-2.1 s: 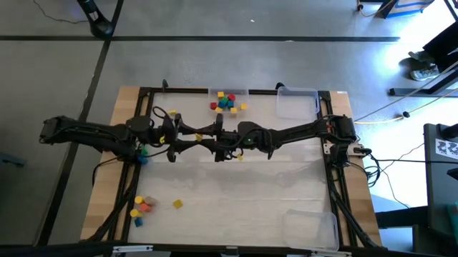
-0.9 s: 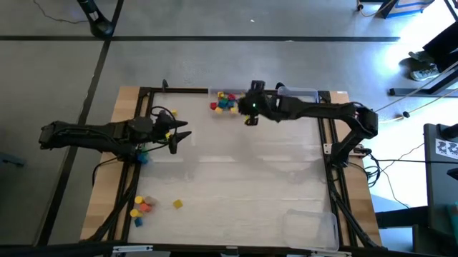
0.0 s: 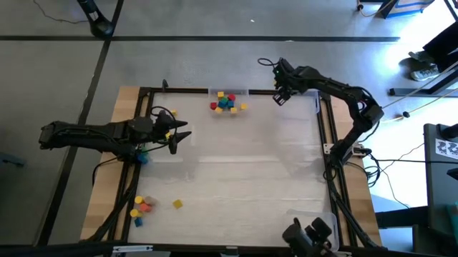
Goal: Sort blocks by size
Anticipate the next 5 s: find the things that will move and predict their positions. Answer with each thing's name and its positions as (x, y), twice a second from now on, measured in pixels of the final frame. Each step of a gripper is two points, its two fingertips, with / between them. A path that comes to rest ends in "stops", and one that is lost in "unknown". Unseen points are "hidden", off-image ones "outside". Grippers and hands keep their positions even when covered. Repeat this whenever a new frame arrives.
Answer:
robot's left gripper: (188, 124)/(191, 132) (188, 124)/(191, 132) (188, 123)/(191, 132) (193, 133)/(195, 142) (179, 171)/(178, 180) (175, 189)/(171, 198) (178, 193)/(171, 201) (181, 199)/(173, 206) (180, 200)/(176, 204) (188, 181)/(184, 186) (202, 144)/(201, 150)
robot's right gripper: (285, 94)/(291, 89) (285, 101)/(293, 94) (263, 104)/(270, 94) (236, 137)/(238, 123) (237, 151)/(239, 138) (239, 160)/(241, 147) (237, 163)/(240, 151) (237, 163)/(240, 151) (237, 162)/(240, 150) (236, 159)/(240, 146) (225, 145)/(227, 132)

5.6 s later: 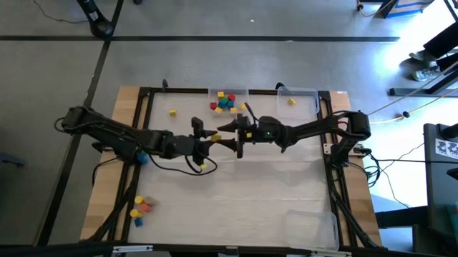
yellow block: (216, 137) (219, 138) (220, 137) (220, 137) hidden hidden hidden (293, 111) hidden hidden hidden
robot's left gripper: (217, 133)/(217, 138) (220, 136)/(219, 141) (220, 135)/(220, 143) (212, 136)/(212, 147) (190, 135)/(193, 146) (187, 136)/(190, 147) (188, 137)/(191, 147) (187, 131)/(191, 141) (176, 111)/(184, 117) (174, 105)/(183, 108) (168, 110)/(177, 111)
robot's right gripper: (216, 140)/(217, 129) (210, 141)/(211, 130) (210, 137)/(210, 134) (212, 136)/(212, 132) (231, 119)/(233, 116) (265, 97)/(267, 95) (288, 93)/(292, 91) (284, 97)/(294, 93) (265, 102)/(274, 95) (258, 111)/(267, 103) (258, 110)/(267, 102)

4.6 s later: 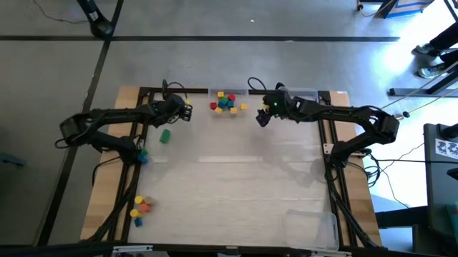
yellow block: hidden hidden hidden hidden (205, 139) (211, 145) (215, 147) (214, 147) (216, 144) (230, 132) (243, 120)
robot's left gripper: (173, 105)/(182, 108) (169, 110)/(178, 111) (172, 112)/(178, 113) (187, 119)/(191, 122) (207, 138)/(207, 143) (216, 143)/(215, 148) (219, 147)/(218, 152) (219, 146)/(218, 151) (215, 136)/(214, 144) (199, 124)/(202, 132) (197, 127)/(200, 134)
robot's right gripper: (258, 110)/(267, 102) (258, 110)/(267, 102) (258, 109)/(267, 101) (255, 112)/(263, 103) (234, 138)/(236, 124) (218, 153)/(218, 139) (211, 151)/(211, 138) (211, 149)/(211, 145) (213, 144)/(214, 140) (224, 133)/(225, 129) (259, 111)/(261, 107)

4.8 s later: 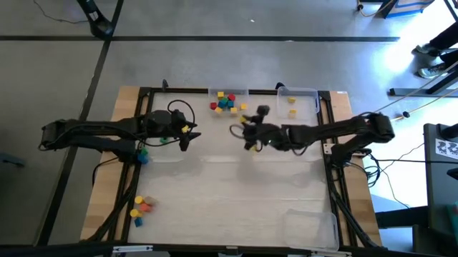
yellow block: (243, 120) hidden hidden hidden hidden (294, 104) stops
robot's left gripper: (197, 126)/(200, 134) (197, 127)/(200, 134) (197, 126)/(200, 134) (197, 127)/(200, 134) (188, 129)/(193, 136) (172, 129)/(179, 134) (162, 132)/(169, 137) (161, 138)/(167, 144) (155, 145)/(161, 152) (152, 150)/(154, 155) (150, 148)/(150, 149)
robot's right gripper: (242, 120)/(243, 116) (280, 101)/(283, 98) (293, 103)/(296, 101) (289, 105)/(297, 100) (262, 108)/(268, 101) (249, 125)/(253, 116) (243, 135)/(245, 125) (241, 138)/(243, 128) stops

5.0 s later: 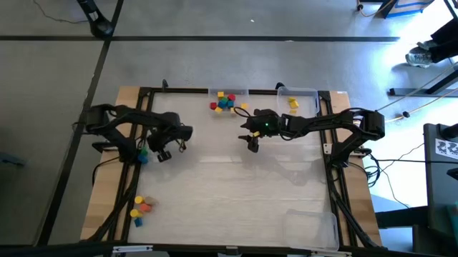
robot's left gripper: (150, 148)/(150, 149) (140, 148)/(140, 148) (140, 147)/(140, 147) (142, 149)/(142, 149) (156, 149)/(156, 149) (172, 150)/(172, 151) (170, 147)/(171, 149) (166, 152)/(171, 158) (171, 154)/(176, 160) (172, 155)/(174, 157) (179, 153)/(181, 156)

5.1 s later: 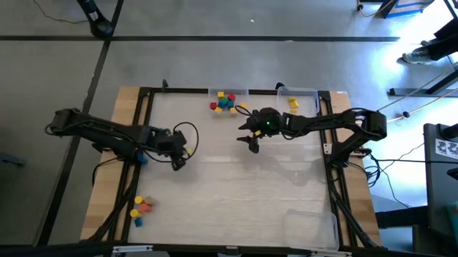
green block: hidden (200, 145) (212, 142) (214, 142) (214, 143) stops
robot's left gripper: (182, 151)/(183, 154) (201, 144)/(202, 148) (214, 141)/(215, 146) (217, 143)/(217, 147) (217, 145)/(217, 149) stops
robot's right gripper: (237, 139)/(238, 130) (228, 149)/(227, 138) (222, 151)/(223, 138) (215, 153)/(215, 142) (209, 147)/(210, 136) (208, 148)/(209, 137) (208, 148)/(208, 138) stops

